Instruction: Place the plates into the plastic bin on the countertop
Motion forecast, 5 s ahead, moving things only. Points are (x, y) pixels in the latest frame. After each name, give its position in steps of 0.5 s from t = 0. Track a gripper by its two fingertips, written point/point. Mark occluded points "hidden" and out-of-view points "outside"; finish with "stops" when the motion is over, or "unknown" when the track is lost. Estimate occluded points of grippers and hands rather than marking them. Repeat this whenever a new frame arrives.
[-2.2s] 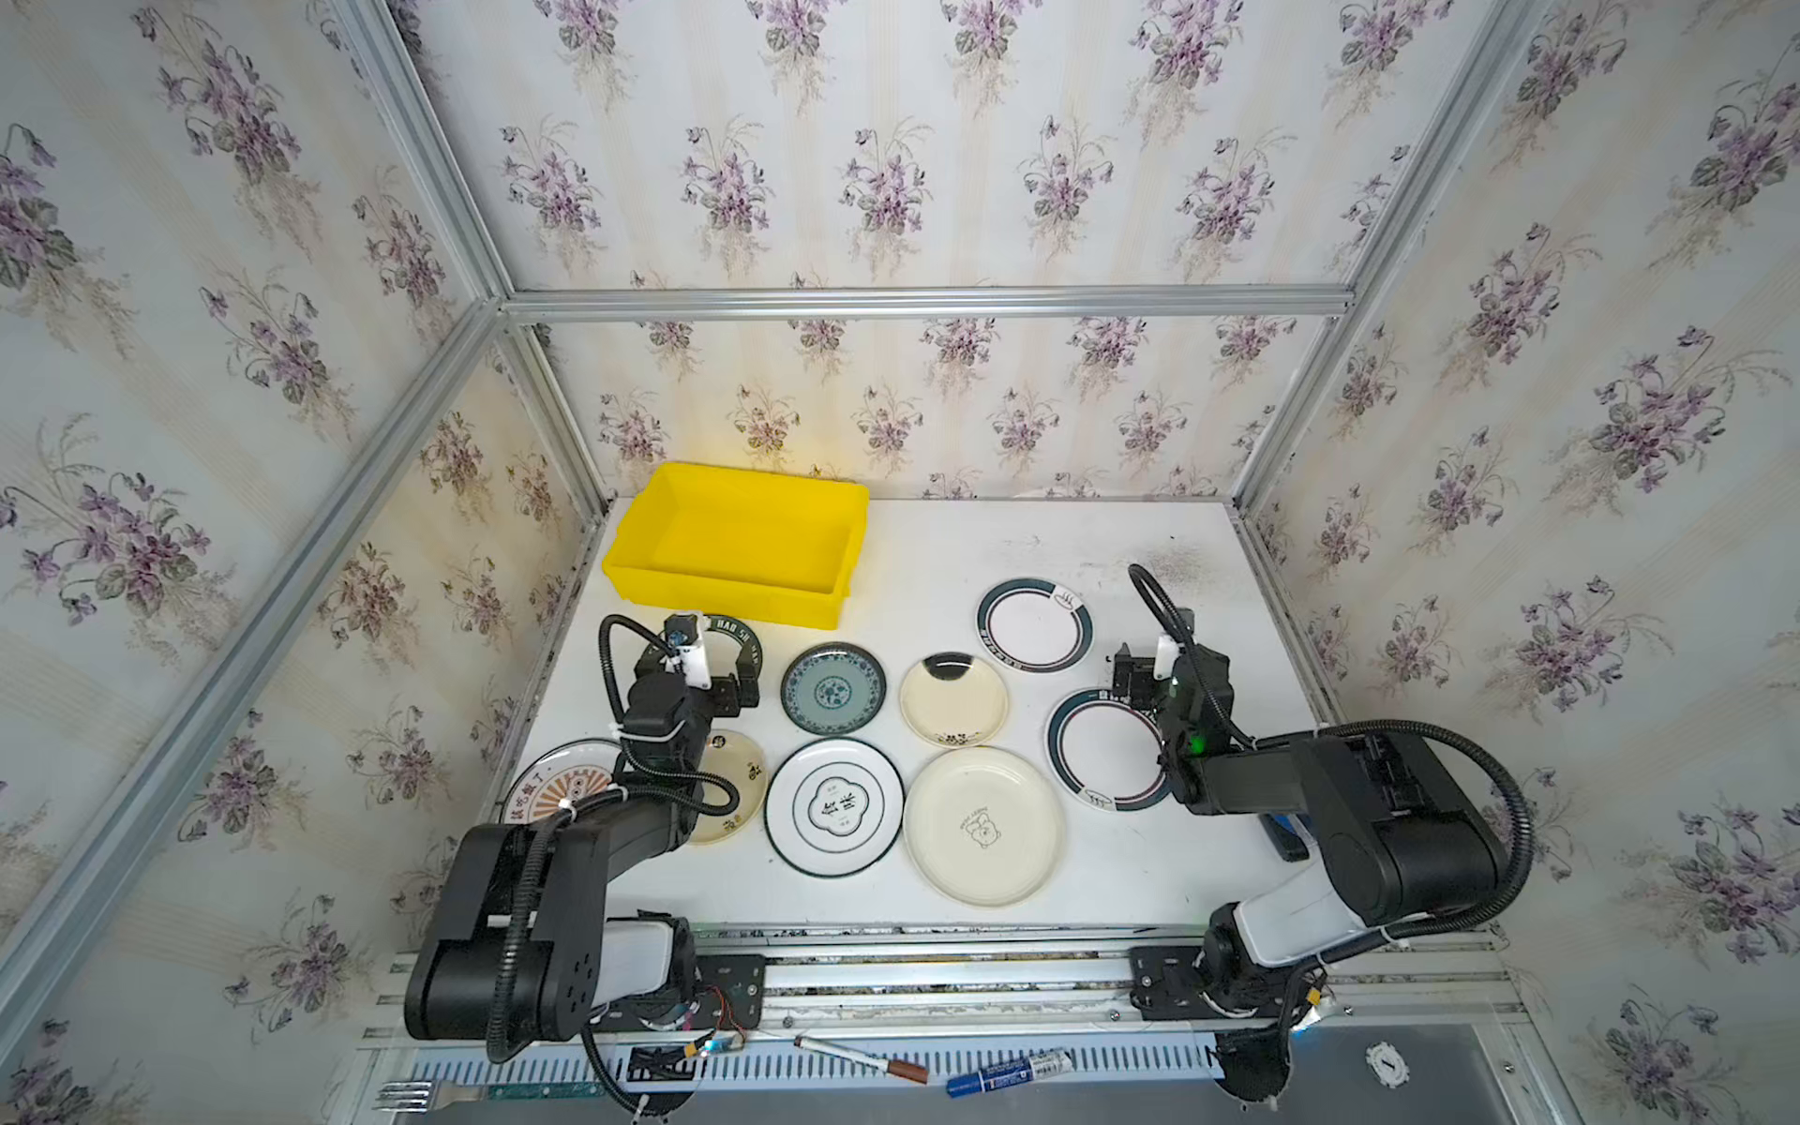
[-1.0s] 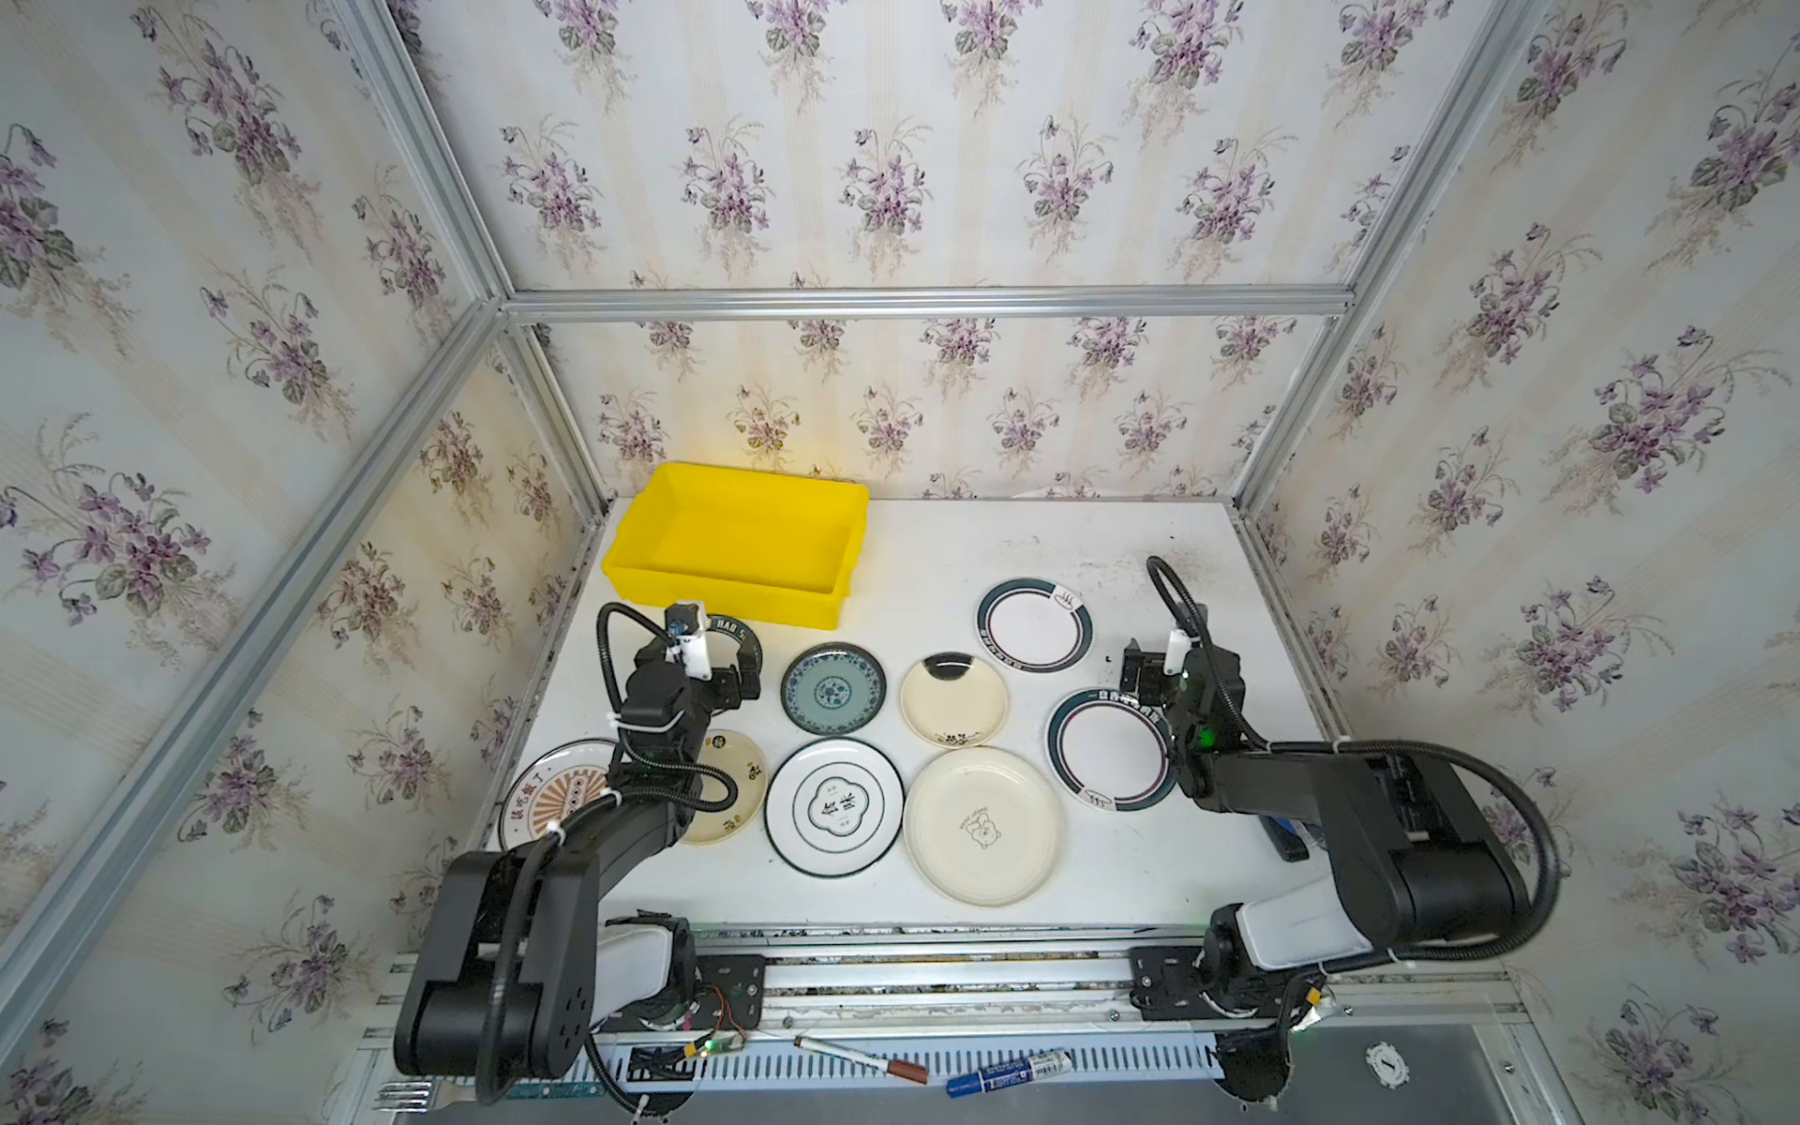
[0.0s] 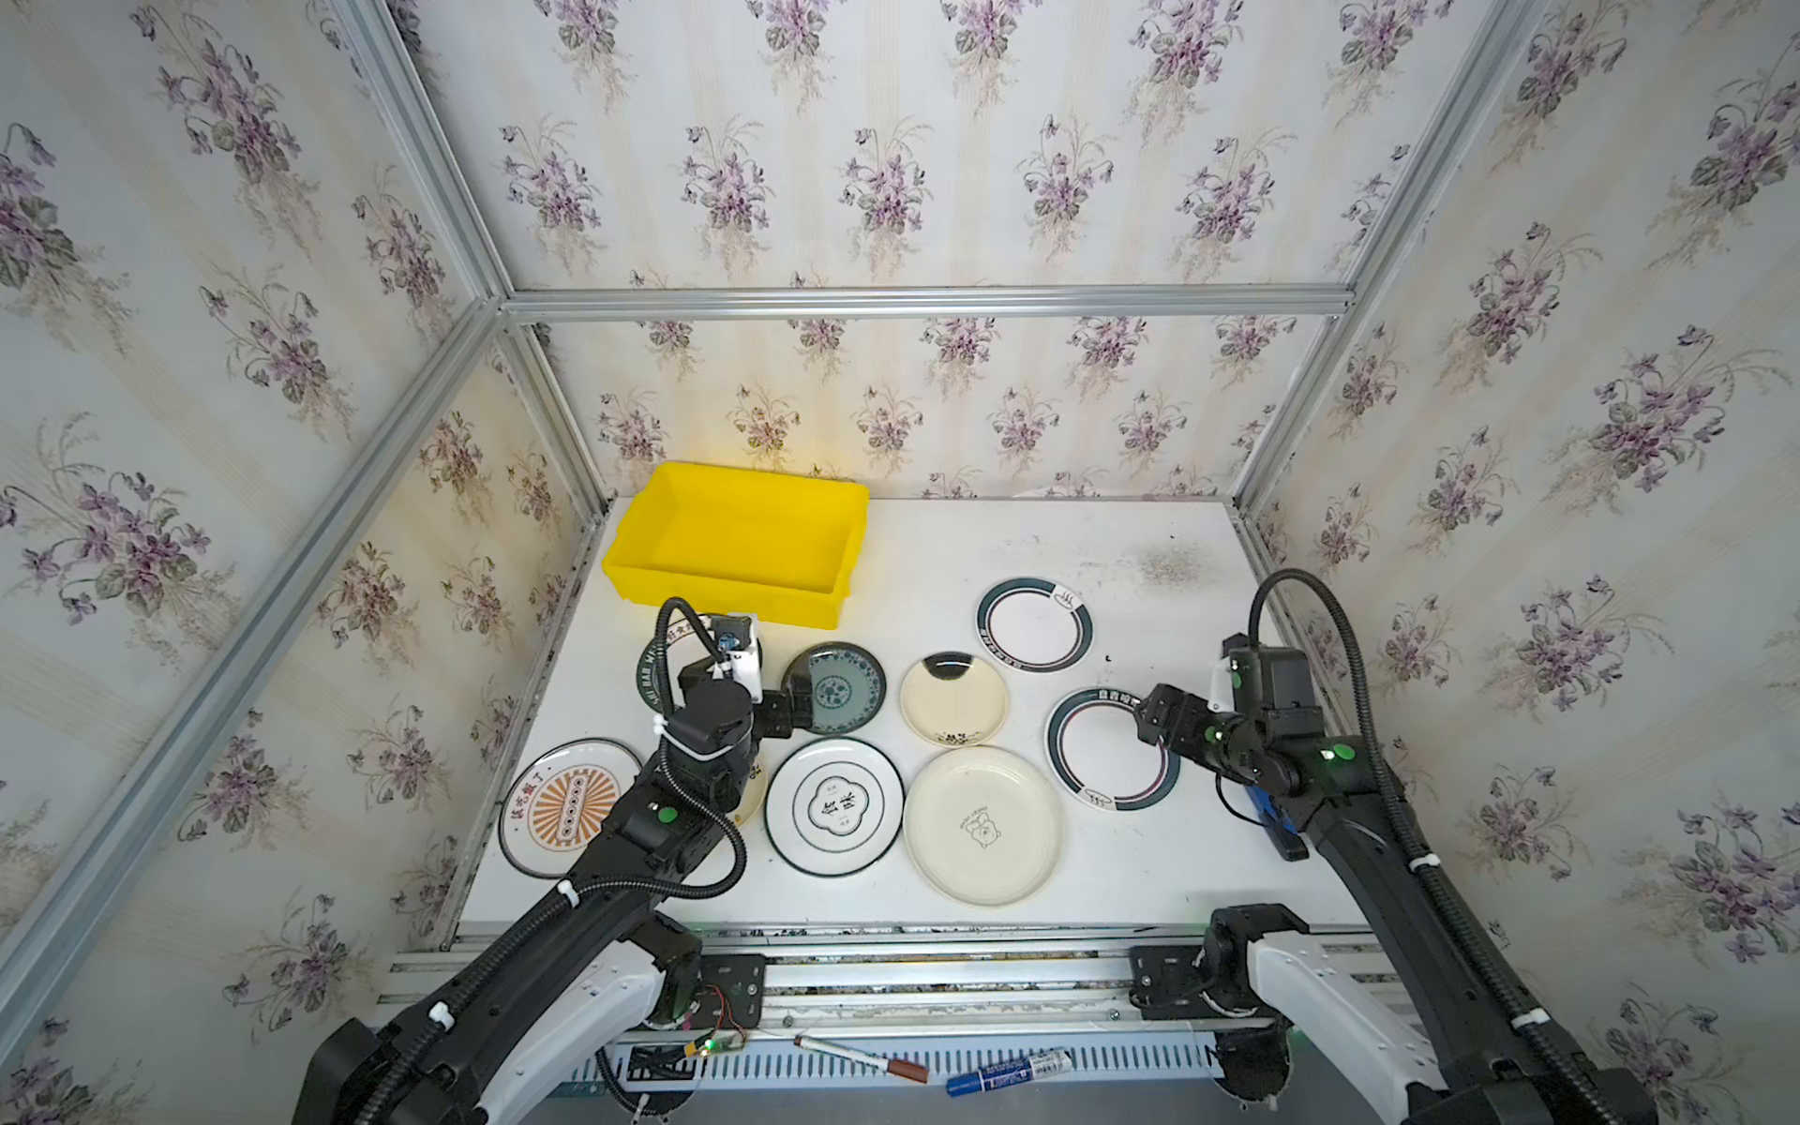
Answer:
white plate with dark green rim: (1114, 748) (1114, 748) (1114, 748) (1113, 747) (1109, 743) (1106, 742) (1104, 741) (1103, 740) (1102, 739) (1101, 730) (1097, 710)
robot's left gripper: (727, 652)/(803, 657) (851, 682)/(915, 720) (877, 686)/(937, 735) (876, 685)/(936, 734) (877, 685)/(936, 734) (877, 683)/(938, 732) (879, 683)/(939, 732) (880, 682)/(940, 731) (863, 677)/(927, 720) (872, 675)/(937, 711) (884, 666)/(951, 694)
robot's right gripper: (1136, 709)/(1201, 737) (1129, 779)/(1185, 817) (1125, 781)/(1166, 825) (1129, 772)/(1161, 813) (1125, 762)/(1152, 797) (1139, 782)/(1150, 798) (1144, 787)/(1152, 799) (1147, 784)/(1151, 791) (1153, 770)/(1157, 776) (1156, 759)/(1160, 764) (1153, 734)/(1158, 739)

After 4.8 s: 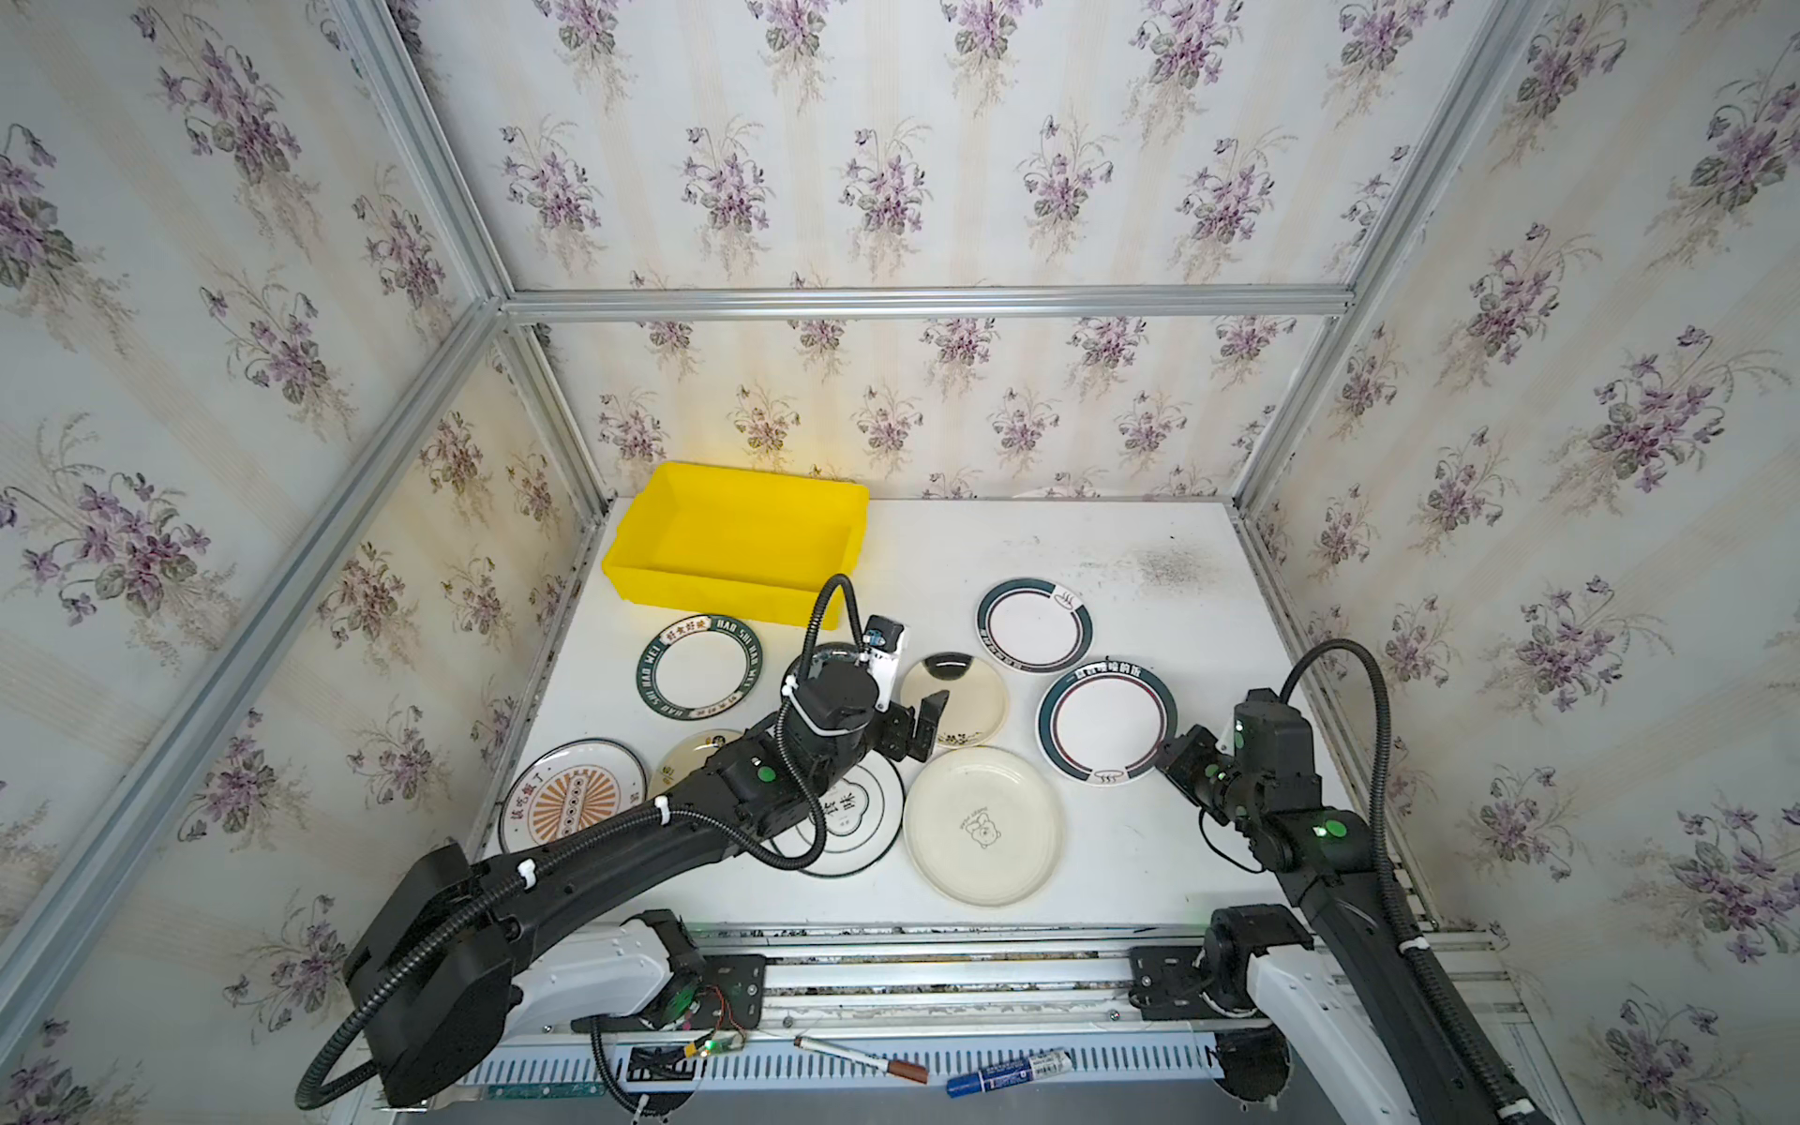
white plate with dark green rim: (1108, 720) (1082, 694) (1065, 665) (1060, 658) (1055, 658) (994, 624) (887, 554) (795, 496) (788, 514) (790, 532) (799, 546)
robot's left gripper: (878, 665)/(945, 695) (901, 666)/(967, 690) (944, 664)/(1003, 681) (985, 662)/(999, 665) (992, 646)/(996, 646) (935, 623)/(938, 623) (811, 541)/(814, 541) (751, 504)/(754, 503) (742, 505)/(745, 504) (750, 524)/(754, 523) (760, 532)/(770, 530)
robot's right gripper: (1160, 744)/(1165, 749) (1137, 719)/(1140, 723) (1123, 692)/(1125, 695) (1116, 684)/(1118, 687) (1108, 690)/(1113, 696) (1105, 684)/(1131, 709) (1104, 698)/(1140, 721) (1110, 727)/(1153, 745) (1115, 752)/(1162, 770) (1113, 764)/(1162, 784) (1117, 767)/(1167, 787)

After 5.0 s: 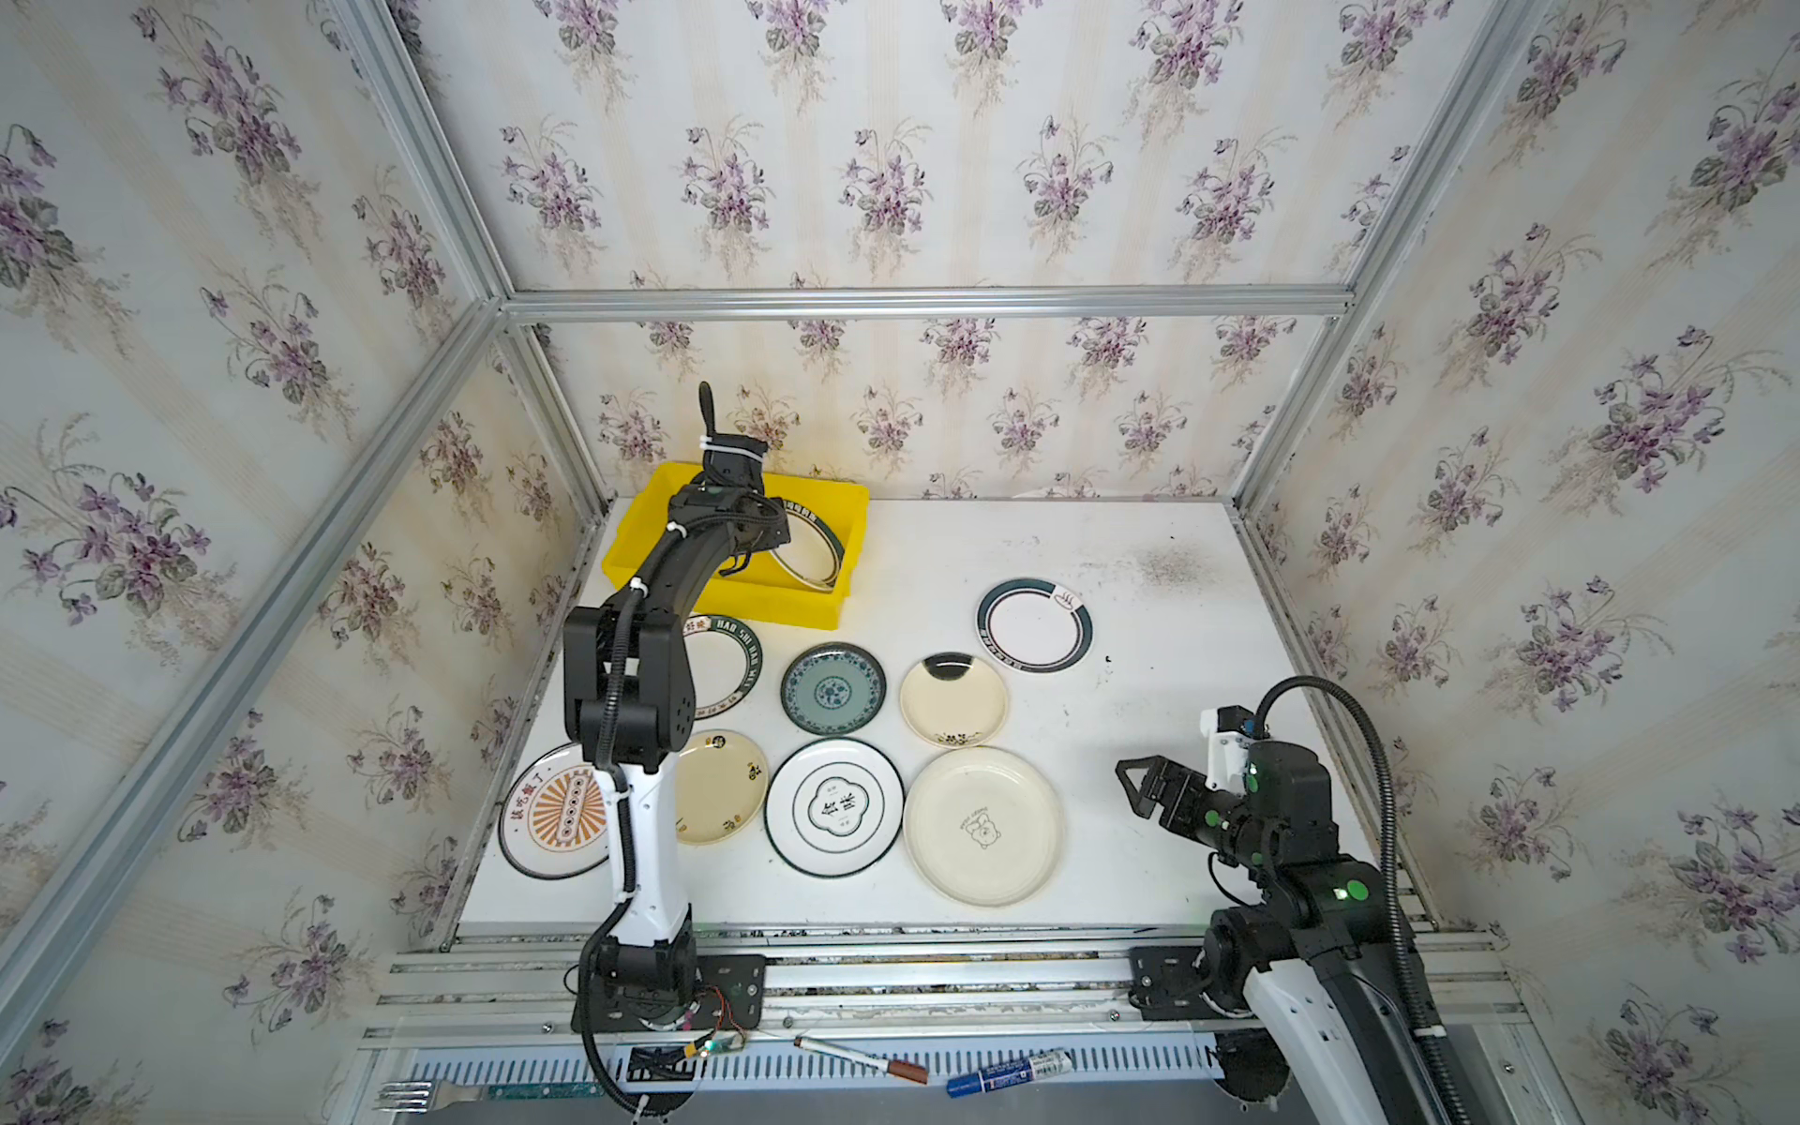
robot's left gripper: (760, 532)/(770, 530) (747, 523)/(797, 517) (742, 520)/(808, 515) (765, 559)/(836, 557) (817, 670)/(883, 685) (870, 715)/(927, 741) stops
robot's right gripper: (1117, 767)/(1167, 787) (1118, 766)/(1172, 788) (1119, 766)/(1175, 792) (1100, 780)/(1153, 807) (1089, 770)/(1135, 796) (1079, 726)/(1122, 751) (1065, 710)/(1104, 733) (1056, 659)/(1086, 683) (1065, 650)/(1080, 664) (1075, 649)/(1078, 653) (1083, 643)/(1086, 646)

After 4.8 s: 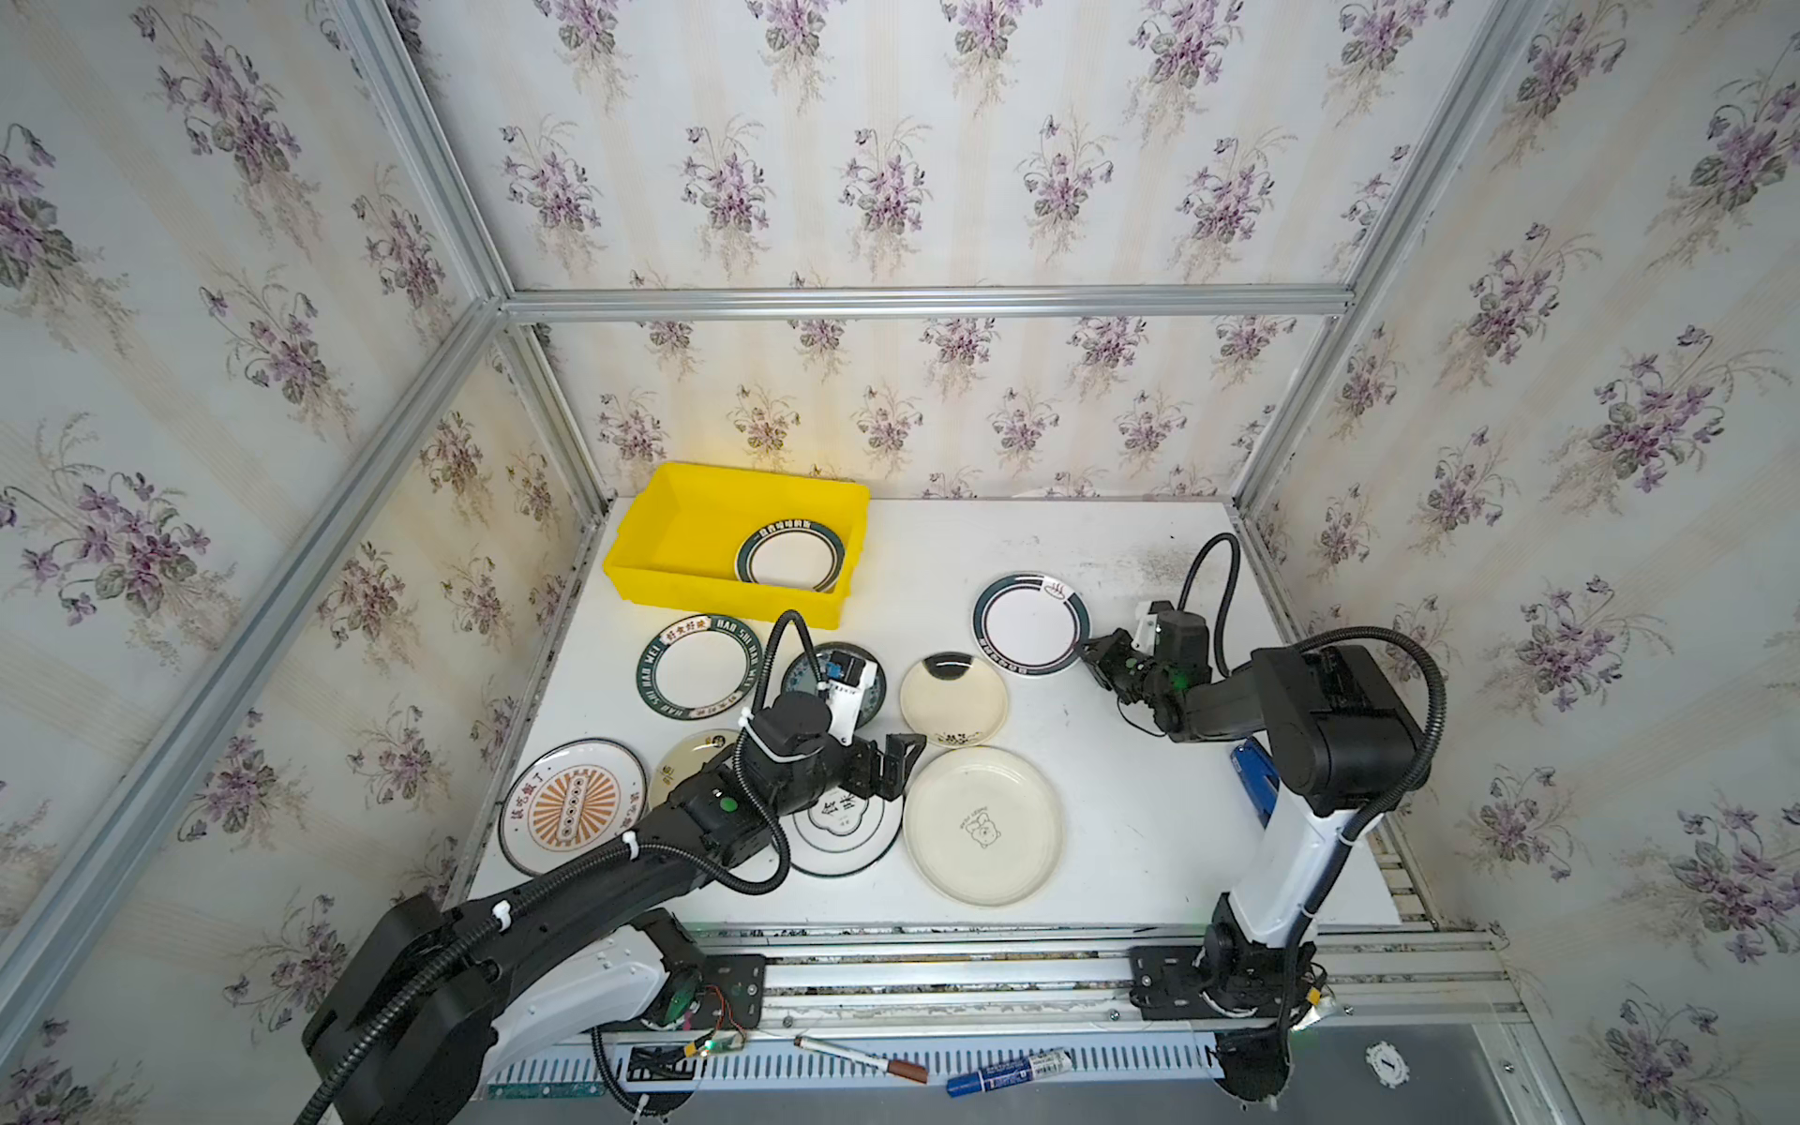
white plate with dark green rim: (1032, 622) (1045, 625) (1047, 632) (1015, 664) (984, 695) (964, 708) (947, 716) (948, 710) (956, 712) (949, 715) (921, 717)
robot's left gripper: (864, 716)/(923, 741) (865, 716)/(924, 741) (867, 716)/(926, 743) (872, 716)/(930, 745) (880, 719)/(936, 745) (891, 720)/(936, 741) (895, 724)/(927, 737) (896, 718)/(906, 720) (913, 713)/(917, 715) (906, 714)/(909, 715) (880, 721)/(884, 722)
robot's right gripper: (1077, 644)/(1080, 648) (1097, 636)/(1101, 639) (1096, 645)/(1100, 648) (1054, 695)/(1058, 697) (1039, 711)/(1042, 713) (1021, 722)/(1024, 724) (1005, 730)/(1007, 732) (992, 727)/(996, 730) (983, 724)/(1005, 736) (987, 717)/(1011, 727) (999, 704)/(1023, 711)

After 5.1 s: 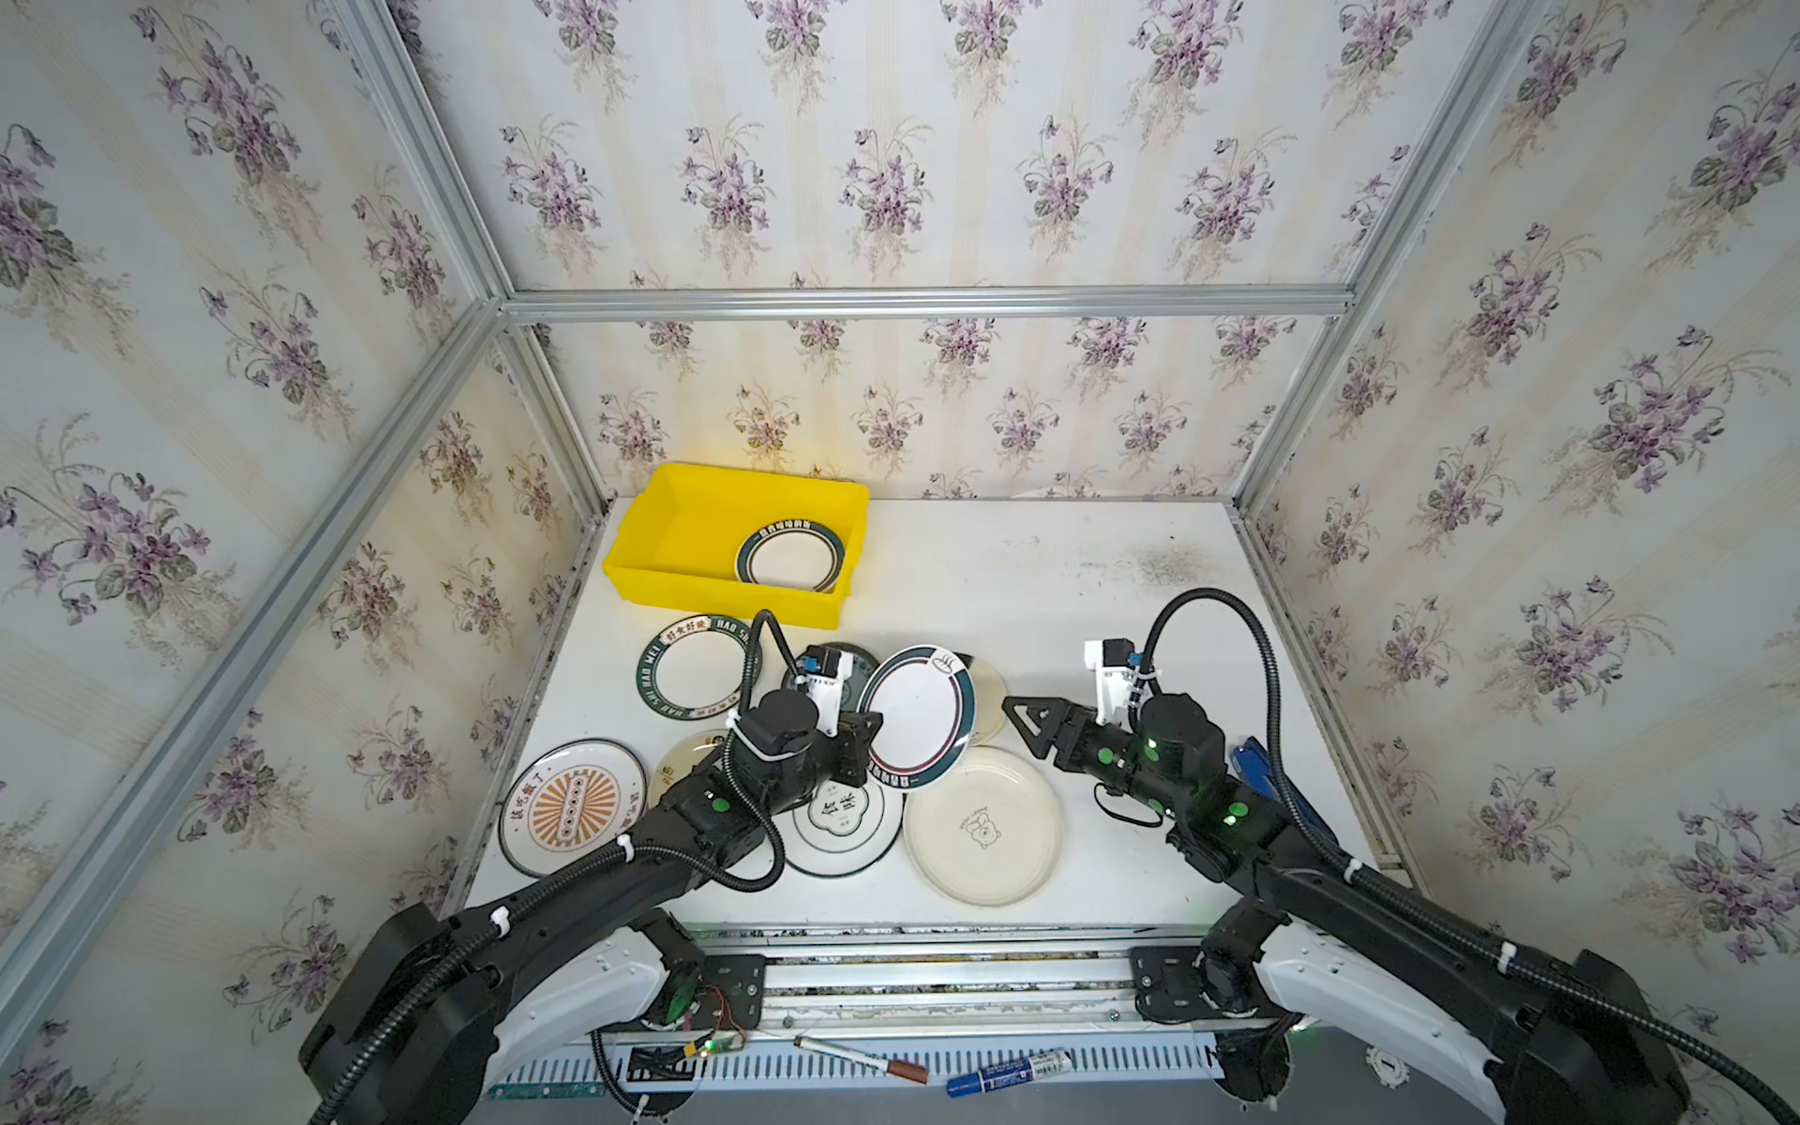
white plate with dark green rim: (917, 717) (856, 641) (807, 537) (793, 503) (797, 524) (799, 532) (800, 533) (801, 534) (799, 548) (785, 562) (785, 562)
robot's left gripper: (876, 717)/(880, 718) (822, 653)/(826, 653) (773, 555)/(778, 553) (763, 513)/(767, 511) (770, 522)/(774, 521) (783, 537)/(787, 535) (784, 538)/(800, 531) (784, 532)/(796, 527) (758, 542)/(788, 529) (732, 532)/(792, 510) (726, 602)/(789, 581)
robot's right gripper: (1003, 703)/(1027, 709) (1023, 721)/(1051, 723) (1037, 734)/(1068, 731) (1080, 762)/(1115, 751) (1086, 774)/(1126, 760) (1080, 779)/(1122, 764) (1083, 782)/(1128, 768) (1085, 781)/(1132, 769) (1090, 785)/(1139, 774) (1105, 783)/(1159, 782) (1084, 809)/(1136, 815)

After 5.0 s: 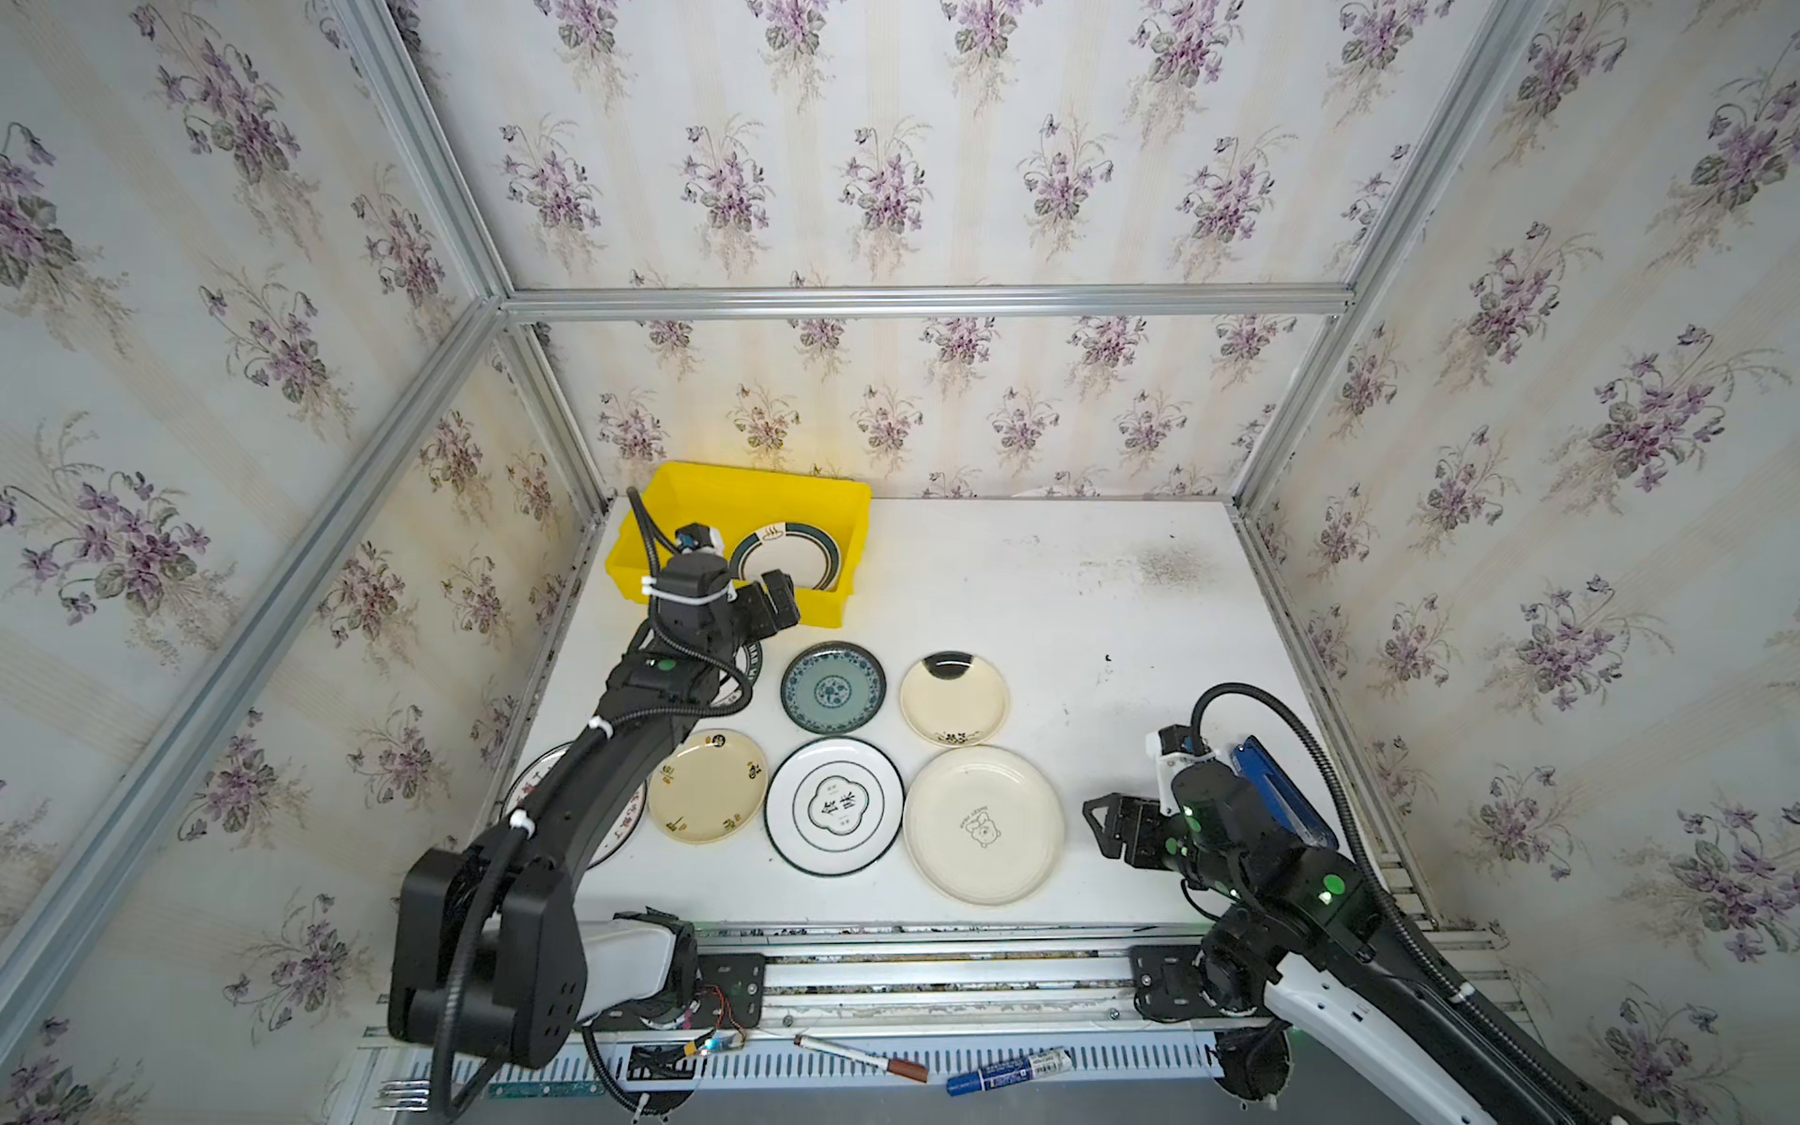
large cream plate: (982, 824) (982, 824) (982, 824) (982, 824) (986, 824) (987, 824) (987, 822) (986, 805) (985, 786) (985, 766) (979, 749)
robot's left gripper: (726, 602)/(789, 581) (734, 665)/(796, 651) (779, 683)/(838, 678) (796, 685)/(854, 681) (798, 684)/(855, 680) (803, 685)/(859, 683) (806, 687)/(862, 684) (807, 683)/(865, 681) (791, 685)/(857, 683) (776, 677)/(848, 678) (774, 673)/(848, 679)
robot's right gripper: (1084, 809)/(1136, 815) (1059, 816)/(1102, 824) (1051, 811)/(1093, 821) (1048, 808)/(1085, 820) (1051, 813)/(1068, 818) (1055, 806)/(1066, 809) (1054, 814)/(1065, 818) (1054, 811)/(1060, 813) (1054, 781)/(1059, 783) (1054, 766)/(1060, 768) (1053, 748)/(1059, 750)

